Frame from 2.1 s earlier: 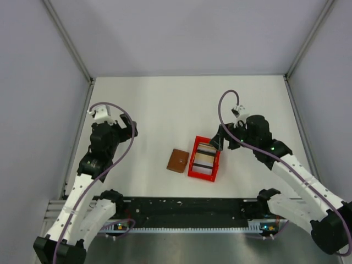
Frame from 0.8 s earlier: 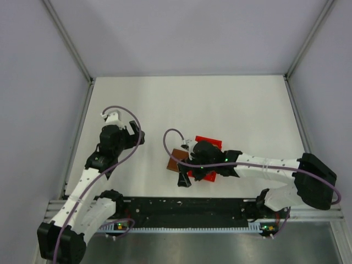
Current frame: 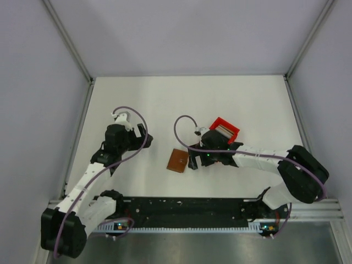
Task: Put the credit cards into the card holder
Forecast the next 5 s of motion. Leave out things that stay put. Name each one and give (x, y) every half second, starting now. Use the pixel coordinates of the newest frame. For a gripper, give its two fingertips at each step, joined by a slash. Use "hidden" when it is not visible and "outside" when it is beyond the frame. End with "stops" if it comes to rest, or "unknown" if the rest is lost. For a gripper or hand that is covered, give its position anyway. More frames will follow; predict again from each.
brown leather card holder: (178, 161) (178, 161) (178, 161) (177, 161) (177, 163) (178, 163) (179, 164) (180, 165) (180, 165) (181, 166) (182, 168)
robot's left gripper: (135, 140)/(151, 138) (151, 148)/(163, 148) (159, 161)/(170, 161) (165, 162)/(176, 161) (172, 166)/(173, 166) (174, 162)/(174, 162) (174, 164)/(174, 164) (175, 165)/(175, 165) (175, 165)/(175, 165) (175, 165)/(175, 165) (164, 154)/(173, 153)
robot's right gripper: (189, 165)/(204, 160) (187, 167)/(196, 160) (178, 161)/(184, 155) (179, 163)/(184, 158) (178, 164)/(183, 160) (182, 166)/(185, 163) (182, 166)/(182, 166) (184, 167)/(184, 167) (184, 169)/(184, 169) (184, 174)/(184, 174) (192, 173)/(194, 171)

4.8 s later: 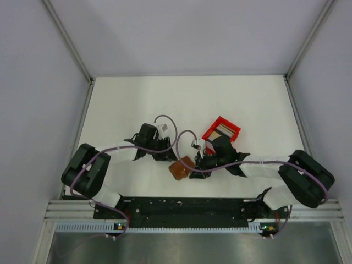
robot's left gripper: (171, 159)/(176, 159) (160, 150)/(169, 150) (147, 147)/(157, 145) (149, 148)/(160, 147) (165, 152)/(176, 153) (171, 160)/(177, 160) (162, 150)/(173, 150) (167, 145)/(178, 147) stops
robot's right gripper: (189, 176)/(190, 174) (190, 163)/(193, 161) (177, 172)/(181, 170) (186, 186)/(191, 184) (181, 175)/(192, 177) (177, 161)/(187, 164) (187, 139)/(200, 137) (210, 139)/(225, 131) (211, 146)/(224, 137) (214, 143)/(225, 136) (217, 137)/(217, 136)

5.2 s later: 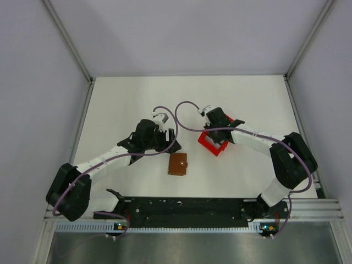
red plastic bin: (218, 135) (216, 139) (215, 140) (215, 140) (214, 143) stops
robot's left gripper: (170, 145)/(180, 147) (170, 146)/(181, 148) (173, 146)/(184, 147) (187, 150)/(197, 150) (194, 151)/(202, 150) (195, 151)/(201, 149) (196, 146)/(202, 145) (194, 146)/(200, 145) stops
robot's right gripper: (216, 137)/(216, 137) (208, 143)/(208, 143) (210, 136)/(221, 131) (217, 136)/(229, 131) (212, 137)/(221, 133) (208, 139)/(214, 137) (206, 146)/(213, 144) (207, 144)/(218, 141) (201, 143)/(212, 140) (198, 148)/(206, 145) (199, 147)/(206, 145)

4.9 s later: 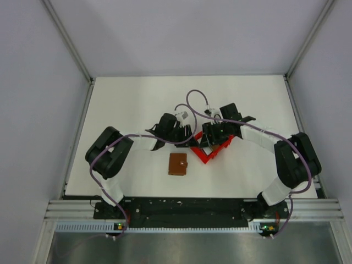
robot's right gripper: (199, 147)/(206, 145) (200, 147)/(206, 145) (201, 146)/(206, 145) (201, 146)/(206, 145) (202, 145)/(205, 145) (202, 144)/(205, 145) (203, 144)/(204, 144) (204, 143)/(205, 143) (207, 142)/(207, 142) (211, 143)/(211, 143) (209, 146)/(209, 146)

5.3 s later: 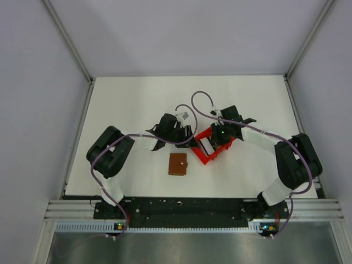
black credit card: (217, 139) (212, 138) (205, 138) (185, 154) (182, 156) (188, 157) (193, 159) (193, 160) (192, 160) (187, 159) (184, 158)
robot's left gripper: (193, 145)/(199, 145) (190, 141)/(199, 140) (161, 140)/(174, 138) (141, 156)/(155, 151) (143, 156)/(157, 151) (152, 156)/(163, 153) (162, 158)/(168, 158) (170, 163)/(171, 163) (173, 164)/(173, 164) (174, 162)/(174, 162) (171, 160)/(172, 160)
robot's right gripper: (210, 146)/(210, 146) (218, 136)/(218, 136) (205, 137)/(205, 137) (180, 155)/(180, 155) (182, 153)/(182, 153) (189, 153)/(189, 153) (194, 157)/(194, 157) (192, 161)/(192, 161) (192, 160)/(192, 160) (185, 157)/(185, 157) (177, 156)/(177, 156)

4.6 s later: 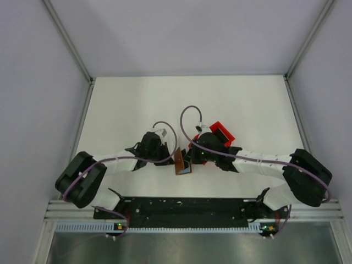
brown leather card holder: (183, 162) (182, 162) (179, 162) (174, 163) (170, 165) stops
black credit card: (186, 158) (184, 158) (181, 159) (177, 160) (173, 161) (170, 162) (169, 164) (168, 163) stops
robot's left gripper: (174, 162)/(174, 162) (170, 160)/(170, 160) (157, 159)/(163, 159) (154, 158)/(161, 157) (157, 160)/(159, 160) (160, 162)/(160, 162) (164, 160)/(164, 160) (160, 158)/(164, 157) (149, 163)/(158, 159) (150, 160)/(160, 155) (149, 159)/(159, 153)
robot's right gripper: (184, 158)/(184, 158) (175, 155)/(175, 155) (178, 160)/(178, 160) (175, 159)/(175, 159) (172, 160)/(172, 160) (166, 162)/(166, 162) (169, 164)/(169, 164) (166, 162)/(166, 162) stops

